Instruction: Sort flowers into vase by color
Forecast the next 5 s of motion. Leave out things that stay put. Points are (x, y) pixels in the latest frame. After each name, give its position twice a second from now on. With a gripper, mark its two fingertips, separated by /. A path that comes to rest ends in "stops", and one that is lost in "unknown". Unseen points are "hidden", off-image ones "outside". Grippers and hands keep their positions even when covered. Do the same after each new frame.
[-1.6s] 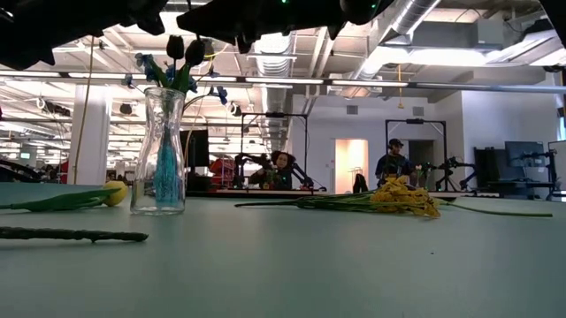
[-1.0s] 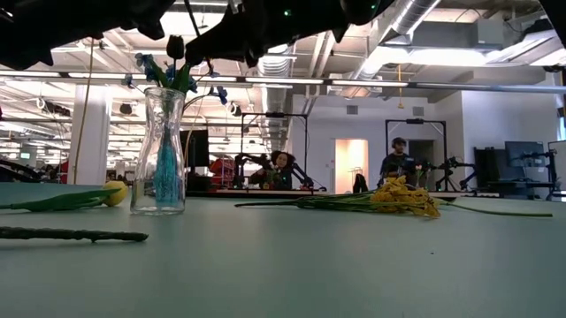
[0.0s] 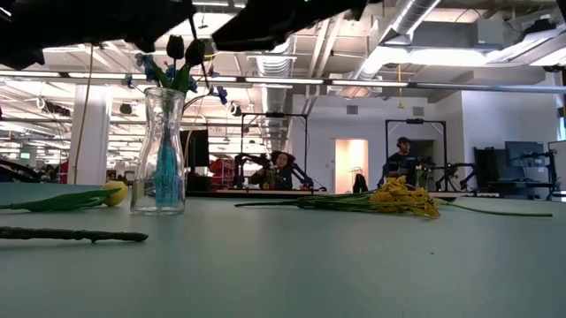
blue flower bunch: (196, 34) (171, 34) (146, 35) (140, 41) (147, 51) (152, 59) (157, 66) (161, 74) (164, 83) (165, 88) (163, 89)
robot's left gripper: (195, 10)/(195, 10) (172, 24)/(172, 24) (150, 42)/(150, 42) (149, 61)/(149, 61) (157, 79)/(157, 79) (160, 81)/(160, 81) (163, 86)/(163, 86) (168, 106)/(168, 106) (170, 123)/(170, 123) (168, 128)/(169, 128) (165, 128)/(172, 127)
robot's right gripper: (213, 40)/(217, 49) (262, 88)/(267, 97) (255, 88)/(260, 96) (253, 85)/(258, 93) stops

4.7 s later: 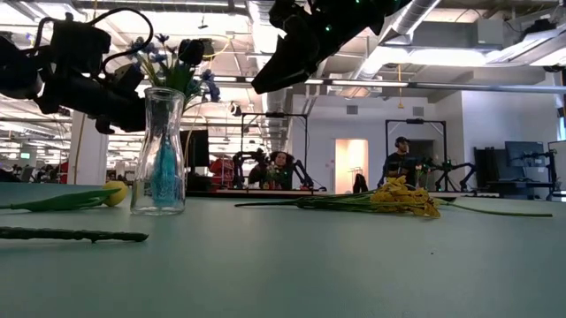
blue flower bunch: (165, 88) (162, 89) (158, 90) (155, 90) (154, 95) stops
robot's left gripper: (167, 128)/(170, 127) (162, 130)/(171, 129) (157, 131)/(166, 131) (150, 128)/(166, 127) (146, 129)/(164, 127) (152, 136)/(167, 131) (150, 137)/(163, 128) (144, 119)/(153, 104) (166, 101)/(163, 82) (216, 85)/(218, 75) (274, 112)/(277, 111)
robot's right gripper: (253, 85)/(257, 92) (253, 85)/(257, 93) (253, 86)/(258, 93) (253, 85)/(257, 93) (253, 85)/(257, 92) (253, 85)/(257, 92) (254, 87)/(258, 94) (255, 85)/(258, 94) (289, 109)/(288, 118) (317, 119)/(319, 129) (343, 147)/(344, 150)

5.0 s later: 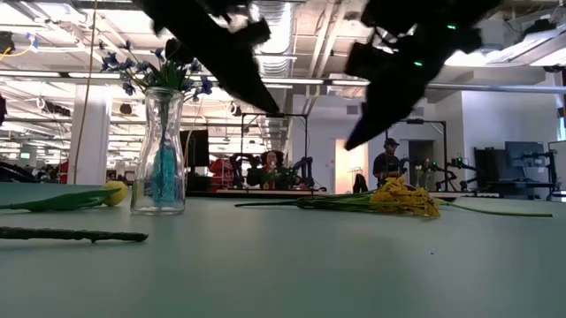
yellow flower bunch: (364, 200) (363, 199) (361, 199) (360, 199) (298, 136) (237, 73) (187, 24) (186, 31) (184, 39) (189, 49) (190, 59)
robot's left gripper: (274, 112)/(277, 111) (295, 187)/(294, 190) (278, 207)/(277, 209) (272, 210)/(272, 210) (292, 116)/(292, 116) outside outside (190, 30)/(190, 30) (181, 52)/(181, 52) (182, 57)/(180, 54) (185, 61)/(180, 56)
robot's right gripper: (343, 147)/(344, 150) (362, 127)/(361, 133) (359, 125)/(357, 131) (358, 117)/(355, 125) (376, 74)/(365, 90) (385, 50)/(369, 71) (396, 21)/(375, 53) (378, 36)/(358, 65) (370, 44)/(354, 71) stops

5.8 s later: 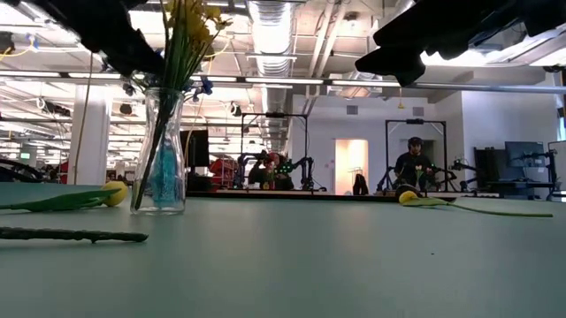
yellow flower bunch: (62, 234) (62, 234) (62, 234) (62, 234) hidden hidden hidden hidden (32, 42) (45, 35) (58, 28)
robot's left gripper: (168, 71)/(164, 65) (114, 59)/(108, 46) outside outside outside outside (41, 37)/(35, 34) outside outside outside outside
robot's right gripper: (370, 44)/(354, 71) (370, 37)/(355, 68) outside/(377, 25) outside/(392, 7) outside outside outside outside outside outside (285, 25)/outside

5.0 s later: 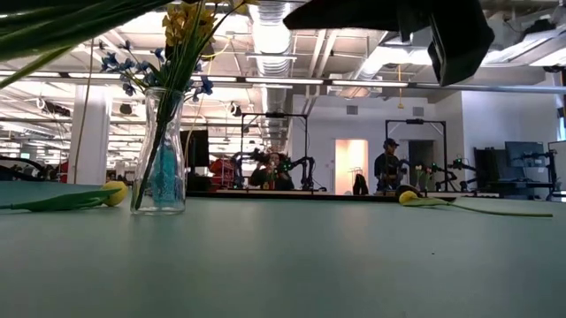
robot's right gripper: (285, 25)/outside (276, 15)/(275, 7) (272, 20)/(271, 18) (302, 75)/(300, 73) outside outside outside outside outside outside outside

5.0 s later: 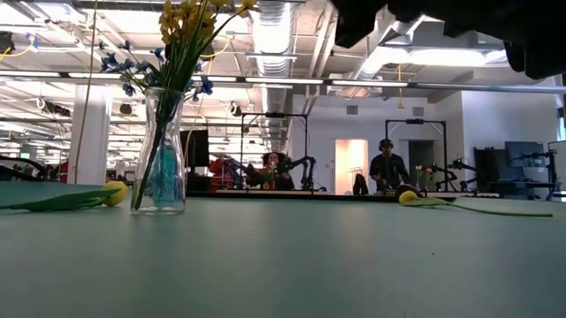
yellow flower bunch: hidden (192, 13) (166, 22) (163, 32) (163, 37) (170, 45) (165, 52) (159, 59) (160, 62) (160, 65) (160, 67)
robot's left gripper: outside outside outside (174, 7)/(174, 7) (174, 12)/(174, 12) (183, 41)/(183, 41) (174, 54)/(174, 54) (166, 82)/(167, 81) (158, 86)/(165, 81) (140, 97)/(146, 89) (112, 116)/(114, 108)
robot's right gripper: outside outside outside/(259, 7) outside/(258, 8) stops

